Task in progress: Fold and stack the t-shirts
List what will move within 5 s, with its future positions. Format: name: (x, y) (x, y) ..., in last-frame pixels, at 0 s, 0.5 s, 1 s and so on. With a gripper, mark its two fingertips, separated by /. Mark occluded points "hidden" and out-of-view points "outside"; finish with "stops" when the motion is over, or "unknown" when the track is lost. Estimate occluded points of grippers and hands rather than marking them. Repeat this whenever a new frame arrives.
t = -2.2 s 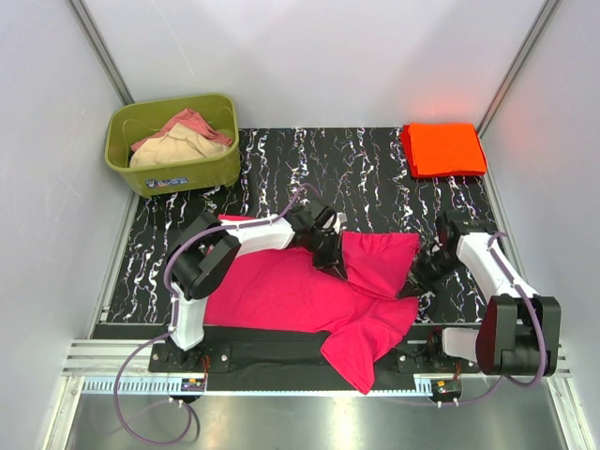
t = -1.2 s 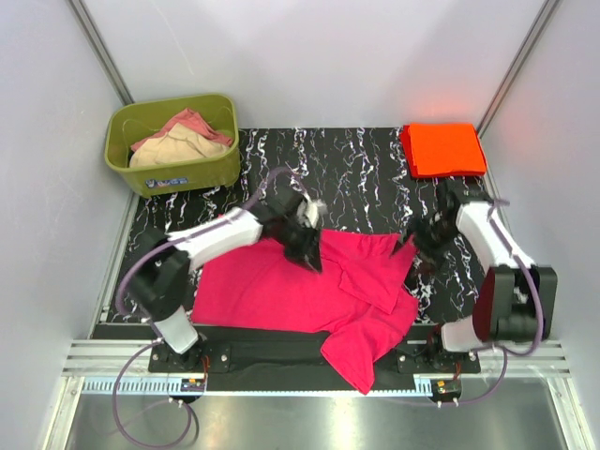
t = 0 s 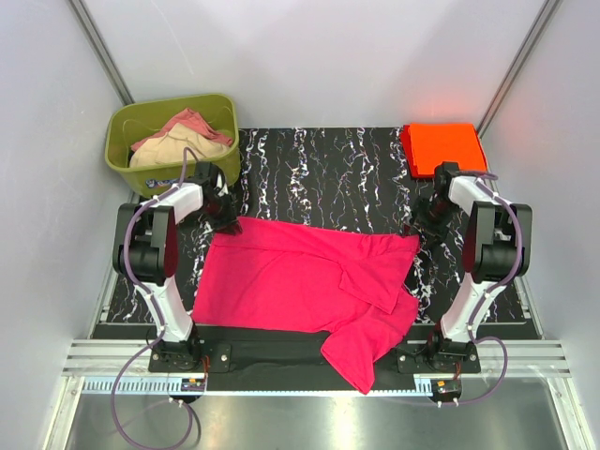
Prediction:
pink t-shirt: (310, 291) (310, 291) (310, 291) (310, 291) (314, 285) (324, 262) (327, 253) stops
robot's left gripper: (235, 233)/(241, 231) (229, 230)/(238, 228) (216, 228)/(230, 225) (212, 231)/(224, 229) (221, 227)/(221, 227) (223, 219)/(223, 219) (211, 224)/(225, 218) (214, 259)/(230, 251) (221, 307)/(233, 293) (222, 312)/(231, 300) (224, 308)/(226, 305)
robot's right gripper: (405, 237)/(424, 248) (405, 233)/(428, 245) (405, 237)/(422, 246) (404, 243)/(420, 250) (416, 242)/(416, 242) (418, 199)/(418, 199) (410, 188)/(427, 197) (415, 211)/(438, 223) (399, 251)/(420, 266) (406, 281)/(419, 292) (412, 283)/(423, 293)

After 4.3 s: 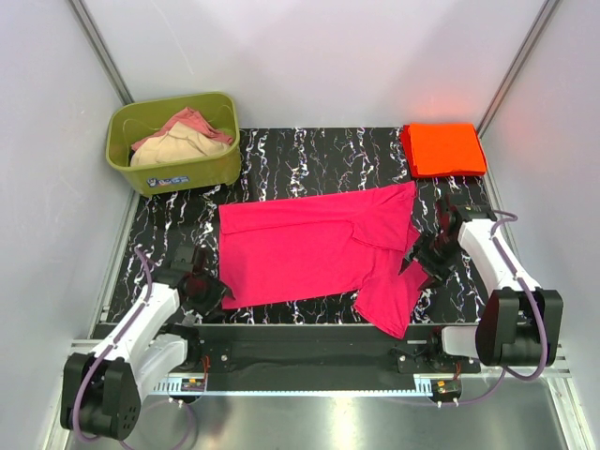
pink t-shirt: (327, 252) (327, 252) (327, 252) (327, 252) (327, 252) (327, 252) (327, 252) (325, 246) (323, 236) (322, 231) (322, 229)
robot's left gripper: (223, 311)/(232, 299) (223, 311)/(228, 305) (225, 303)/(226, 302) (226, 297)/(227, 297) (225, 294)/(225, 294) (223, 290)/(223, 290) (220, 292)/(220, 292) (219, 280)/(219, 280) (219, 262)/(219, 262) (216, 250)/(216, 250) (217, 241)/(217, 241)
robot's right gripper: (400, 273)/(418, 288) (412, 283)/(423, 294) (415, 289)/(424, 299) (417, 286)/(419, 289) (417, 292)/(417, 292) (417, 286)/(417, 286) (418, 287)/(418, 287) (420, 260)/(420, 260) (417, 229)/(417, 229) (415, 215)/(415, 215) (415, 217)/(415, 217)

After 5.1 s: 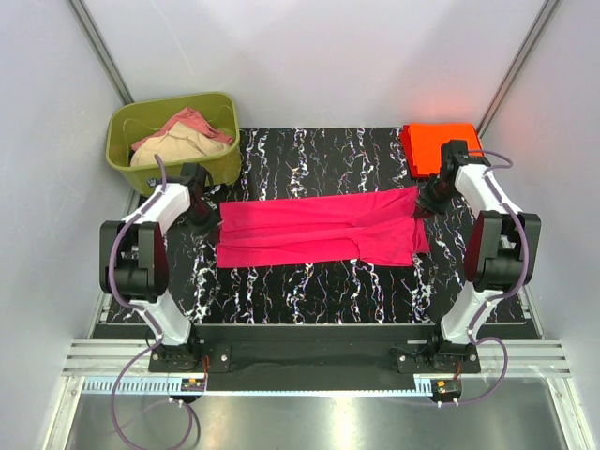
robot's left gripper: (218, 241)/(218, 241) (220, 236)/(220, 236) (210, 224)/(220, 218) (242, 246)/(250, 242) (252, 249)/(257, 247) (245, 254)/(249, 252) (242, 247)/(250, 245) (330, 240)/(340, 239) (355, 250)/(366, 247) (360, 247)/(369, 245) (362, 249)/(368, 247)
robot's right gripper: (415, 217)/(415, 217) (414, 219)/(414, 219) (413, 196)/(424, 203) (340, 225)/(355, 229) (331, 242)/(332, 242) (329, 231)/(330, 231) (335, 226)/(344, 229) (396, 232)/(412, 242) (408, 245)/(424, 257) (410, 257)/(416, 262) (409, 257)/(416, 262)

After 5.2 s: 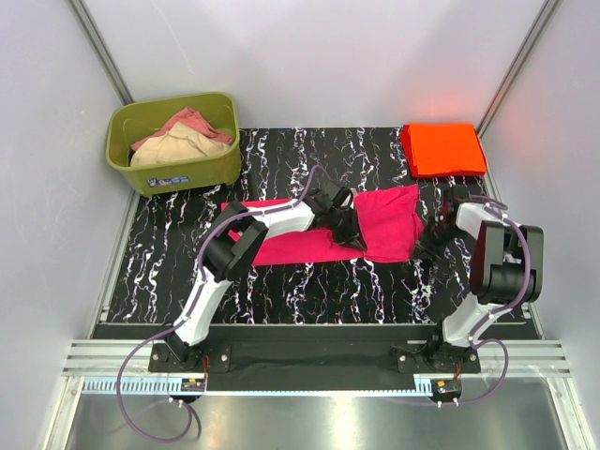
robot's left gripper: (366, 249)/(366, 249) (366, 243)/(366, 243) (365, 223)/(366, 223) (363, 222)/(363, 221) (362, 218)/(362, 217) (360, 221)/(362, 220) (356, 231)/(358, 229) (352, 233)/(356, 231) (365, 225)/(368, 224) (358, 230)/(361, 228) (330, 210)/(336, 209)
robot's right gripper: (412, 257)/(412, 257) (413, 240)/(413, 240) (413, 217)/(413, 217) (410, 199)/(410, 199) (402, 191)/(402, 191) (402, 209)/(402, 209) (405, 226)/(405, 226) (411, 226)/(419, 232) (403, 223)/(405, 225) (397, 225)/(401, 229) (402, 211)/(415, 223)

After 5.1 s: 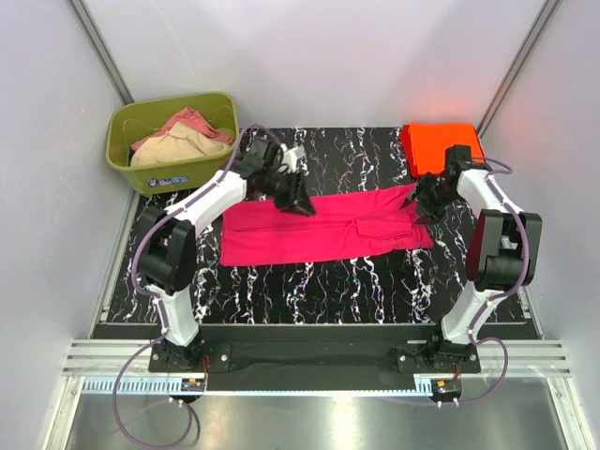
pink t-shirt: (324, 226) (324, 226) (320, 224) (312, 215) (307, 208) (309, 208) (320, 216) (333, 223) stops
robot's left gripper: (311, 215)/(316, 214) (283, 246)/(283, 246) (277, 251)/(277, 251) (270, 226)/(279, 226) (247, 216)/(248, 216) (249, 225)/(250, 225) (282, 258)/(282, 257) (318, 279)/(320, 279) (317, 264)/(324, 263) (290, 285)/(303, 284) (287, 297)/(303, 294)
robot's right gripper: (401, 209)/(414, 222) (382, 220)/(382, 220) (376, 220)/(376, 220) (364, 190)/(364, 190) (359, 175)/(359, 175) (355, 172)/(355, 172) (347, 170)/(347, 170) (335, 165)/(335, 165) (331, 165)/(333, 166) (350, 193)/(367, 202) (364, 288)/(381, 300)

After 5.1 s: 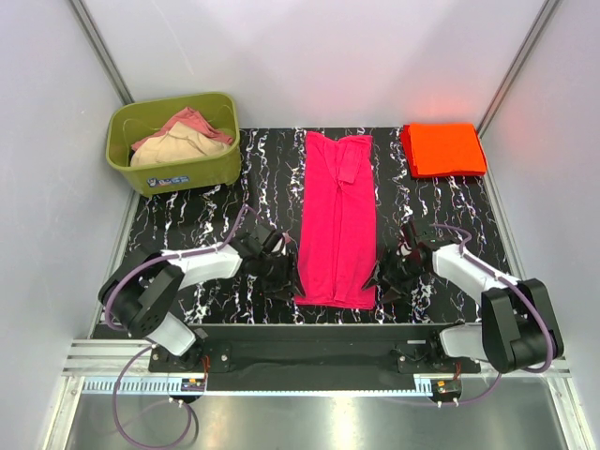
pink t-shirt: (337, 221) (337, 221) (337, 222) (337, 233) (337, 225) (338, 209) (338, 201) stops
robot's left gripper: (291, 300)/(305, 296) (297, 297)/(308, 293) (300, 298)/(300, 298) (300, 313)/(300, 313) (305, 288)/(305, 288) (310, 220)/(310, 220) (307, 203)/(307, 203) (305, 202)/(309, 200) (314, 212)/(320, 212) (317, 219)/(323, 218) (312, 187)/(320, 185)
robot's right gripper: (363, 288)/(380, 300) (364, 292)/(374, 301) (369, 301)/(369, 301) (373, 307)/(373, 307) (372, 294)/(372, 294) (373, 222)/(373, 222) (371, 205)/(371, 205) (373, 200)/(379, 205) (362, 217)/(367, 219) (350, 216)/(355, 218) (353, 161)/(360, 164)

